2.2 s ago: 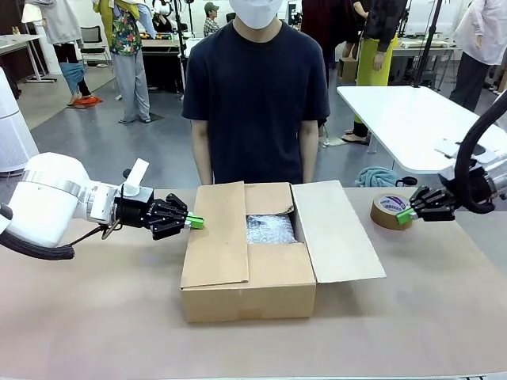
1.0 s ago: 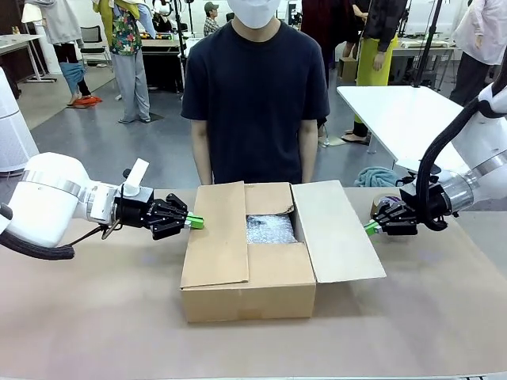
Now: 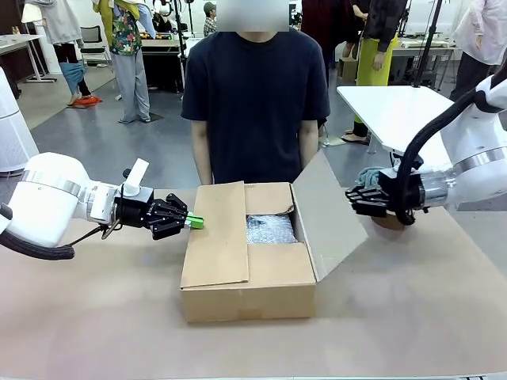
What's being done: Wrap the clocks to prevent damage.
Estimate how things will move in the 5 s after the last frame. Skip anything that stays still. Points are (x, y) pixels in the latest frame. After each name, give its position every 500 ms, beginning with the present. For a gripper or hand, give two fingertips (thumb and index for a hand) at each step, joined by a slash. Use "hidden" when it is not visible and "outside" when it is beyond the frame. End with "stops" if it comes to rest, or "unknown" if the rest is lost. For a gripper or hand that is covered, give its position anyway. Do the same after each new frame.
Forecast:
roll of brown packing tape: (391, 211) (391, 211) (391, 211) (389, 211) (334, 175) (298, 164) (271, 162) (244, 161) (247, 167) (248, 177) (248, 183)
hand on the left: outside outside outside outside (255, 157)/(253, 164) (250, 161)/(248, 168) (243, 166)/(241, 174) (237, 172)/(234, 180) (243, 253)/(244, 264) (247, 287)/(249, 301) (256, 304)/(250, 319)
hand on the right: outside outside (383, 181)/(393, 184) (380, 200)/(391, 206) (333, 160)/(340, 175) (299, 145)/(306, 161) (271, 141)/(279, 156) (242, 137)/(252, 150) (246, 149)/(235, 158) (247, 162)/(231, 167) (247, 166)/(233, 171)
robot's right gripper: (330, 206)/(330, 206) (298, 212)/(298, 212) (288, 216)/(289, 216) (297, 220)/(297, 220) (293, 216)/(293, 216) stops

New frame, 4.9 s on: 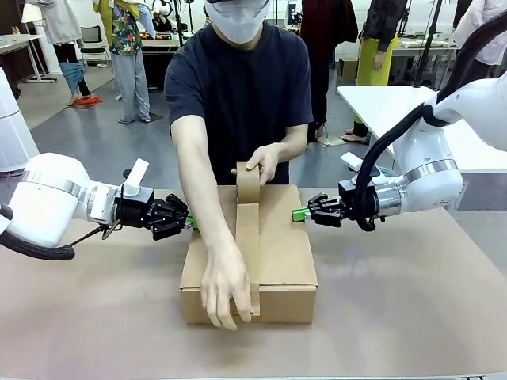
roll of brown packing tape: (248, 183) (248, 184) (246, 176) (245, 164) (250, 171) (250, 182) (251, 178) (251, 176) hidden hidden (387, 211)
hand on the left: (251, 309)/(248, 321) (276, 286)/(257, 310) (282, 281)/(258, 307) (281, 280)/(259, 307) (281, 276)/(260, 307) (277, 265)/(261, 301) (265, 213)/(263, 236) (255, 184)/(262, 197) (251, 186)/(259, 198) outside outside
hand on the right: (247, 167)/(232, 171) (248, 161)/(235, 173) (245, 152)/(232, 167) (244, 143)/(231, 156) (250, 157)/(238, 158) (250, 172)/(237, 171) (251, 168)/(238, 166) (288, 170)/(285, 172) (343, 177)/(353, 186) outside outside
robot's left gripper: (204, 224)/(204, 224) (204, 224)/(204, 224) (204, 224)/(204, 224) (204, 224)/(204, 224) (204, 224)/(204, 224) (204, 224)/(204, 224) (204, 225)/(204, 224) (204, 225)/(204, 224) (204, 225)/(204, 224) (176, 198)/(176, 197) (116, 145)/(116, 145)
robot's right gripper: (292, 216)/(293, 216) (292, 216)/(292, 217) (292, 216)/(292, 217) (292, 216)/(292, 217) (292, 216)/(292, 217) (292, 216)/(292, 217) (292, 216)/(292, 217) (292, 216)/(292, 217) (292, 216)/(292, 217) (321, 196)/(321, 197) (381, 148)/(381, 148)

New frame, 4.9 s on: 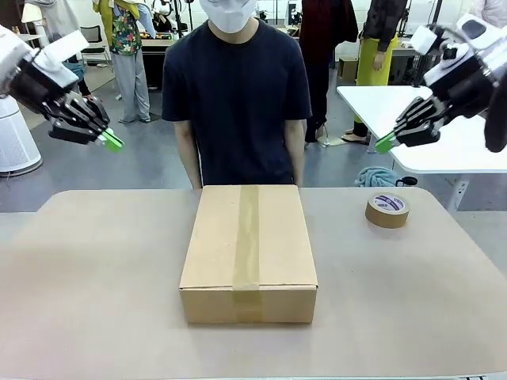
brown cardboard box: (249, 253) (249, 253) (249, 253) (246, 236) (244, 219) (268, 190) (343, 149) (401, 125) (426, 120) (438, 121) (443, 126)
hand on the left: outside outside (227, 166)/(224, 173) (221, 160)/(215, 171) (215, 154)/(205, 169) (226, 140)/(218, 158) (286, 119)/(291, 132) (354, 113)/(369, 120) (398, 114)/(412, 119) (419, 115)/(429, 120) (414, 126)/(424, 135)
hand on the right: outside outside (274, 161)/(276, 170) (278, 158)/(283, 170) (282, 154)/(291, 170) (296, 140)/(307, 155) (334, 113)/(341, 123) (361, 99)/(364, 108) (376, 97)/(382, 104) (391, 97)/(398, 104) (394, 104)/(401, 112)
robot's left gripper: (122, 150)/(122, 150) (122, 153)/(122, 153) (121, 153)/(121, 153) (121, 153)/(121, 153) (113, 153)/(119, 146) (103, 155)/(120, 139) (96, 156)/(119, 135) (97, 156)/(119, 135) (100, 121)/(113, 109) (92, 127)/(102, 120) (93, 129)/(102, 122)
robot's right gripper: (375, 152)/(375, 152) (374, 153)/(374, 153) (374, 153)/(374, 153) (374, 153)/(374, 153) (374, 149)/(374, 155) (376, 146)/(377, 163) (379, 144)/(380, 164) (384, 151)/(386, 171) (387, 141)/(385, 156) (402, 133)/(400, 148) (404, 136)/(402, 151)

